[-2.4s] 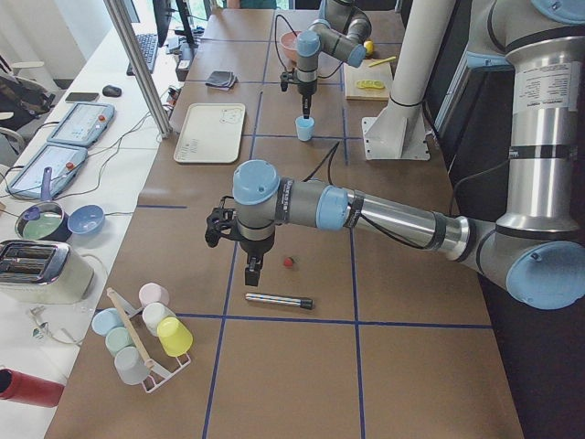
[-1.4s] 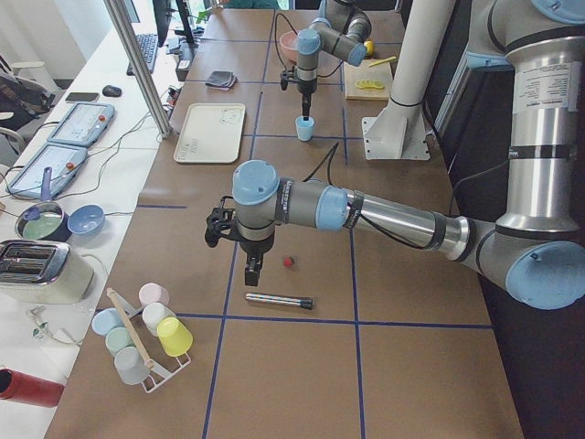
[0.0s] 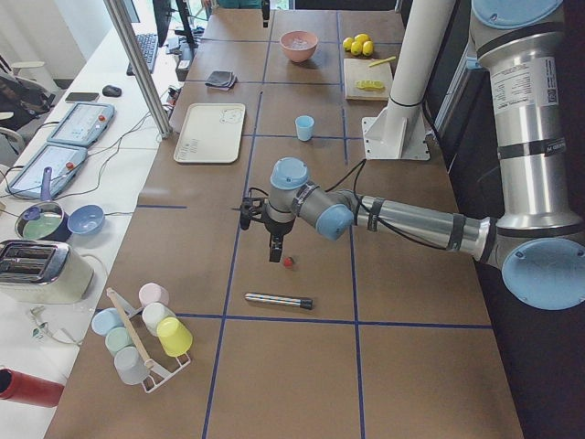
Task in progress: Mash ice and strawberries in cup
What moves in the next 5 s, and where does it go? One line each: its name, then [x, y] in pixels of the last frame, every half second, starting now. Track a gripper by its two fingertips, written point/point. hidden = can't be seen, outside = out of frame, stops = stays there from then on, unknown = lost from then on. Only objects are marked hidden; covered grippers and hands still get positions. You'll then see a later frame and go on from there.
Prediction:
red strawberry: [289, 262] [289, 262] [289, 262] [289, 262] [289, 262] [289, 262] [289, 262] [289, 262] [290, 259] [291, 254] [292, 251]
robot's left gripper: [272, 259]/[274, 234] [279, 257]/[279, 233] [282, 265]/[281, 242] [286, 269]/[284, 246] [287, 270]/[286, 248] [288, 271]/[286, 249] [288, 270]/[286, 251] [288, 269]/[286, 252] [288, 269]/[286, 255] [289, 262]/[288, 255] [291, 237]/[290, 229]
robot's right gripper: [264, 27]/[263, 17] [270, 4]/outside [279, 1]/outside stops

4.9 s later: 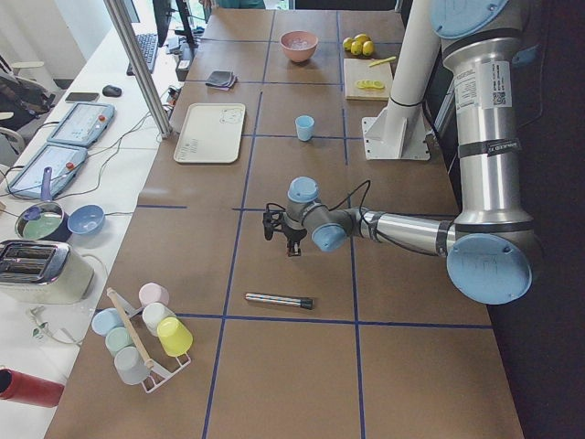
red strawberry: [292, 251] [290, 213] [287, 161] [284, 119] hidden hidden hidden hidden hidden hidden hidden
robot's left gripper: [292, 245]/[291, 237] [281, 190]/[280, 183] [282, 137]/[280, 130] [286, 117]/[283, 111] [299, 119]/[297, 113] [304, 120]/[302, 115] [306, 122]/[302, 113] [306, 121]/[300, 105] [291, 128]/[288, 112] [269, 158]/[272, 141] [261, 215]/[267, 196]
robot's right gripper: [280, 1]/outside [282, 1]/outside [286, 3]/outside [293, 5]/outside stops

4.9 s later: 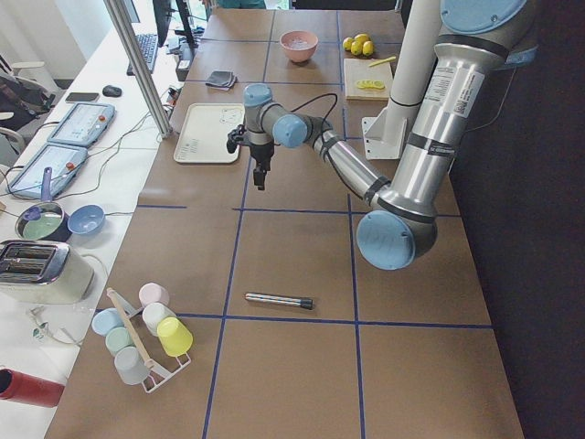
steel muddler with black tip: [279, 300] [279, 300] [279, 300] [279, 300] [279, 300] [279, 300] [279, 300] [279, 299] [280, 298] [269, 264] [256, 225]
robot's left gripper: [261, 201]/[267, 182] [271, 253]/[277, 230] [269, 279]/[274, 254] [264, 301]/[270, 275] [258, 308]/[261, 282] [257, 308]/[259, 283] [259, 309]/[262, 284] [260, 309]/[263, 287] [261, 303]/[262, 295] [259, 290]/[260, 281] [242, 240]/[244, 233]

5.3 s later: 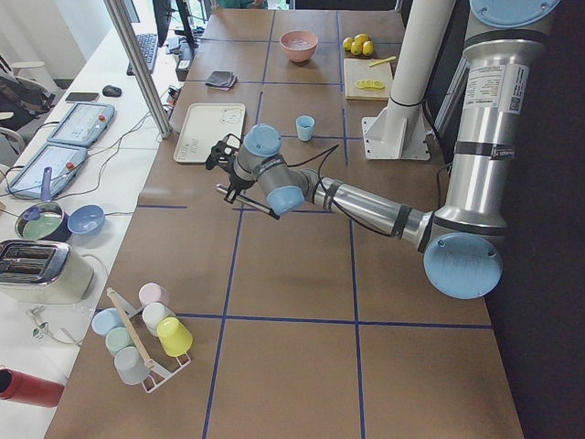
steel muddler with black tip: [249, 201] [243, 176] [258, 139] [275, 101] [286, 87] [292, 86] [298, 84] [295, 77] [294, 85] [294, 92] [296, 97]
robot's left gripper: [229, 198]/[232, 191] [227, 139]/[232, 134] [249, 96]/[254, 91] [276, 74]/[281, 68] [280, 79]/[285, 73] [286, 77]/[290, 72] [288, 70]/[293, 66] [286, 66]/[290, 61] [285, 75]/[289, 71] [287, 83]/[291, 79] [288, 88]/[292, 84]

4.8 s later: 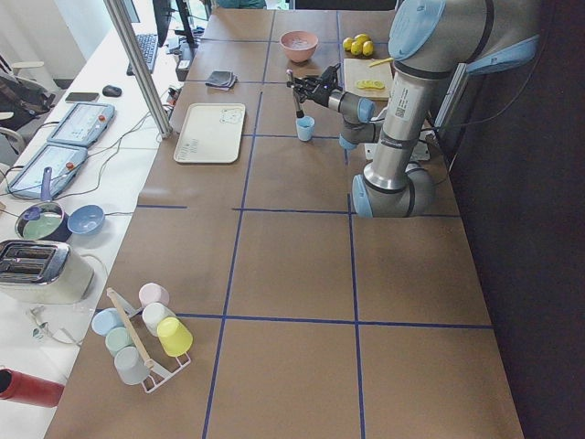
steel muddler with black tip: [295, 94] [296, 99] [297, 104] [298, 107] [299, 107] [298, 102] [295, 89] [291, 73] [272, 95] [265, 131] [262, 171]
robot's left gripper: [288, 86]/[292, 82] [288, 89]/[291, 85] [288, 93]/[292, 89] [290, 96]/[293, 92] [290, 97]/[294, 93] [289, 90]/[293, 86] [289, 72]/[293, 67] [281, 60]/[286, 55] [260, 82]/[265, 76] [239, 126]/[244, 119] [248, 178]/[250, 170]

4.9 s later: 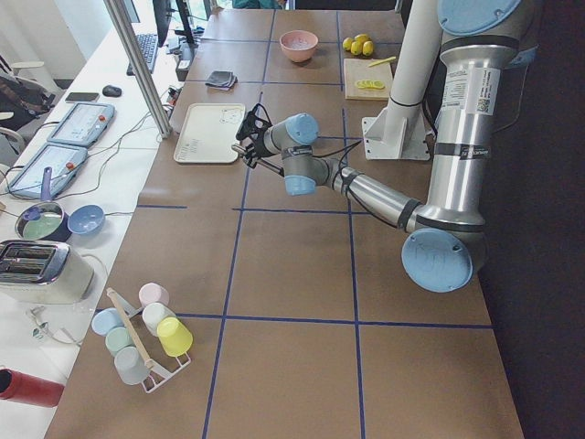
steel muddler with black tip: [261, 161] [269, 208] [276, 246] [279, 267] [280, 280] [278, 289] [277, 298] [277, 301] stops
robot's left gripper: [245, 168]/[248, 161] [255, 212]/[256, 204] [258, 254]/[258, 246] [262, 276]/[262, 268] [260, 294]/[262, 286] [258, 303]/[260, 295] [258, 302]/[260, 294] [259, 306]/[262, 290] [258, 308]/[263, 283] [254, 298]/[262, 274] [253, 306]/[265, 278]

